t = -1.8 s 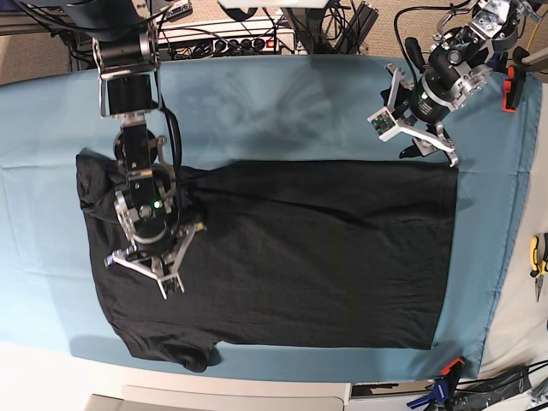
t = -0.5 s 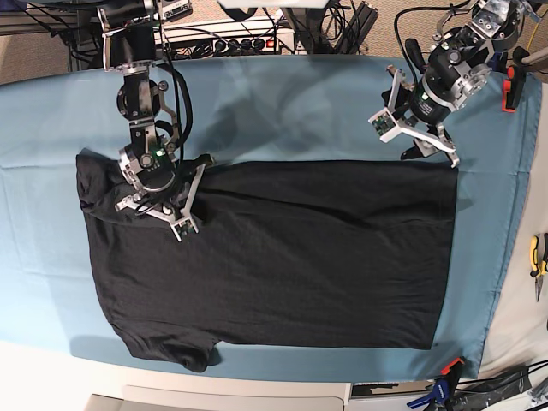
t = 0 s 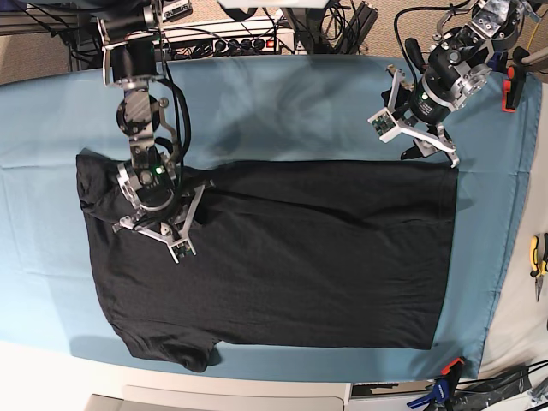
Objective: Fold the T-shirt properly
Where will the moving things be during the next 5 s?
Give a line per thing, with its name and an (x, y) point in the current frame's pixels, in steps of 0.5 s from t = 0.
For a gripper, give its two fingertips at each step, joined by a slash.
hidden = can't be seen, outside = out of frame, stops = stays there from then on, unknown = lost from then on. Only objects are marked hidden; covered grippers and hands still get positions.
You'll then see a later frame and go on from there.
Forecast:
robot's left gripper: (402, 160)/(387, 137) (403, 162)/(387, 140) (406, 167)/(390, 144) (416, 162)/(403, 139) (416, 162)/(402, 140) (414, 163)/(401, 140) (414, 163)/(401, 140) (413, 163)/(400, 141) (413, 172)/(399, 149) (422, 168)/(412, 146) (434, 188)/(424, 166)
robot's right gripper: (172, 215)/(171, 215) (178, 231)/(178, 231) (176, 231)/(173, 233) (176, 187)/(160, 201) (115, 134)/(103, 151) (83, 152)/(71, 168) (84, 147)/(73, 163) (82, 147)/(68, 164) (80, 165)/(64, 181) (73, 170)/(71, 172) (74, 171)/(73, 173)

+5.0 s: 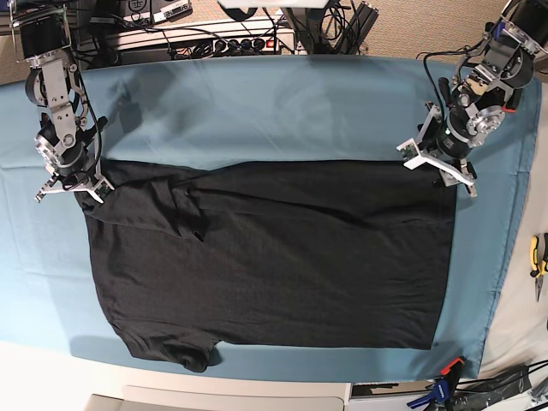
black T-shirt: (266, 255) (266, 255) (266, 255) (266, 255) (266, 255) (266, 252) (265, 244) (263, 233) (261, 221) (261, 214) (261, 208)
robot's left gripper: (434, 188)/(424, 166) (438, 185)/(432, 171) (435, 175)/(435, 174) (436, 174)/(435, 173) (439, 179)/(439, 178) (445, 174)/(444, 173) (458, 168)/(457, 167) (454, 146)/(454, 145) (454, 124)/(453, 123) (445, 105)/(444, 104) (457, 110)/(457, 108)
robot's right gripper: (74, 171)/(73, 173) (74, 171)/(73, 173) (74, 171)/(73, 173) (71, 170)/(70, 171) (73, 154)/(72, 156) (57, 143)/(56, 145) (41, 150)/(40, 152) (46, 119)/(45, 120) (47, 109)/(46, 111) (64, 91)/(63, 93) (45, 98)/(44, 100)

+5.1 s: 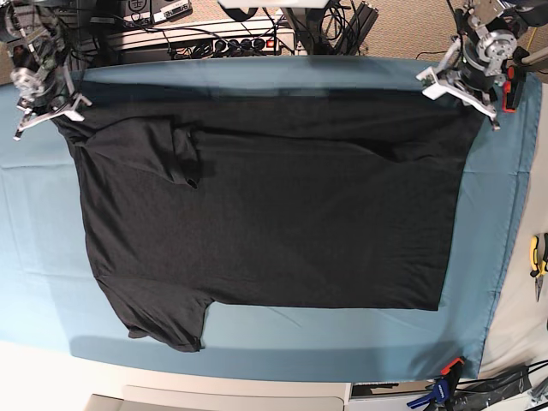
black T-shirt: (261, 206) (261, 202) (260, 198) (260, 195) (259, 193) stops
robot's left gripper: (462, 114)/(461, 113) (466, 110)/(465, 109) (465, 109)/(464, 108) (465, 107)/(464, 106) (460, 97)/(459, 96) (457, 94)/(457, 93) (465, 102)/(458, 86) (478, 99)/(470, 82) (471, 135)/(463, 118) (485, 173)/(471, 157) (471, 167)/(455, 152)
robot's right gripper: (39, 104)/(38, 106) (26, 97)/(25, 99) (26, 97)/(25, 99) (26, 97)/(25, 99) (27, 96)/(25, 97) (26, 95)/(25, 97) (25, 84)/(16, 98) (27, 75)/(18, 88) (42, 98)/(32, 111) (51, 148)/(36, 156) (69, 154)/(54, 160)

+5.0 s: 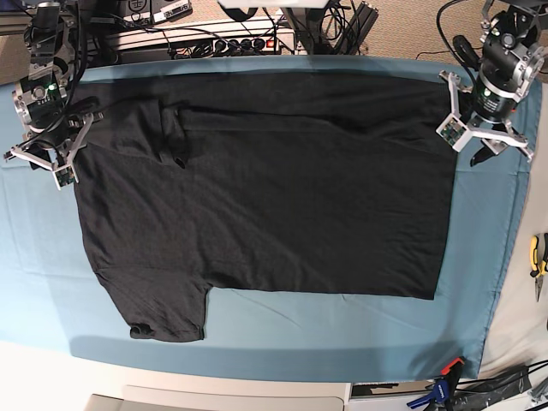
robot's left gripper: (471, 167)/(455, 152) (471, 167)/(455, 152) (471, 167)/(455, 152) (471, 167)/(455, 152) (471, 167)/(455, 152) (471, 167)/(455, 152) (471, 171)/(455, 156) (471, 171)/(455, 156) (471, 171)/(455, 156) (454, 204)/(435, 192) (454, 266)/(438, 259)
robot's right gripper: (69, 154)/(54, 160) (70, 156)/(55, 162) (70, 156)/(55, 162) (70, 156)/(55, 162) (70, 156)/(55, 162) (69, 161)/(54, 166) (68, 164)/(52, 170) (68, 164)/(52, 170) (68, 164)/(52, 170) (72, 206)/(56, 207) (81, 262)/(68, 259)

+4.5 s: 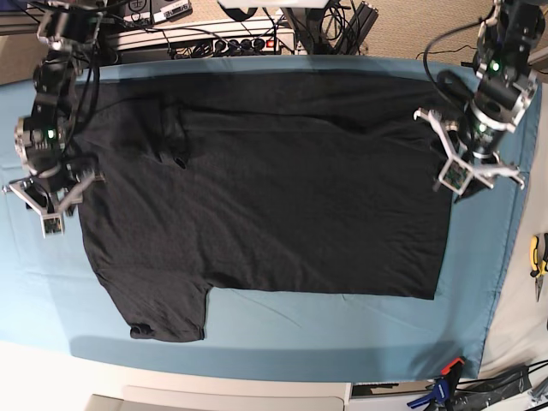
robot's left gripper: (454, 204)/(435, 192) (454, 266)/(438, 259) (435, 322)/(423, 327) (456, 288)/(443, 292) (454, 271)/(441, 275) (455, 276)/(443, 282) (451, 270)/(439, 276) (435, 275)/(423, 281) (428, 277)/(427, 277) stops
robot's right gripper: (72, 206)/(56, 207) (81, 262)/(68, 259) (124, 285)/(109, 285) (135, 281)/(121, 286) (135, 281)/(121, 286) (135, 281)/(121, 285) (135, 281)/(121, 285) (135, 280)/(120, 284) (135, 279)/(120, 283) (103, 272)/(82, 266) (107, 278)/(84, 268)

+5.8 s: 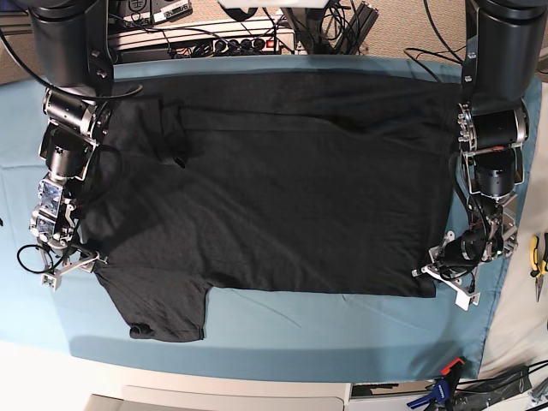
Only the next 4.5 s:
black T-shirt: (257, 190) (257, 190) (257, 190) (257, 190) (257, 190) (257, 190) (257, 189) (257, 187) (256, 178) (255, 169)
robot's left gripper: (425, 278)/(424, 278) (425, 278)/(424, 278) (427, 278)/(426, 278) (427, 278)/(426, 278) (427, 278)/(426, 278) (427, 278)/(426, 279) (424, 280)/(423, 280) (437, 283)/(436, 283) (452, 259)/(452, 259) (471, 252)/(470, 252)
robot's right gripper: (90, 257)/(68, 247) (105, 256)/(83, 246) (105, 248)/(83, 237) (104, 247)/(95, 243) (104, 247)/(102, 246) (115, 251)/(113, 250) (118, 245)/(116, 244) (110, 230)/(109, 230) (89, 220)/(87, 220) (89, 212)/(88, 212)

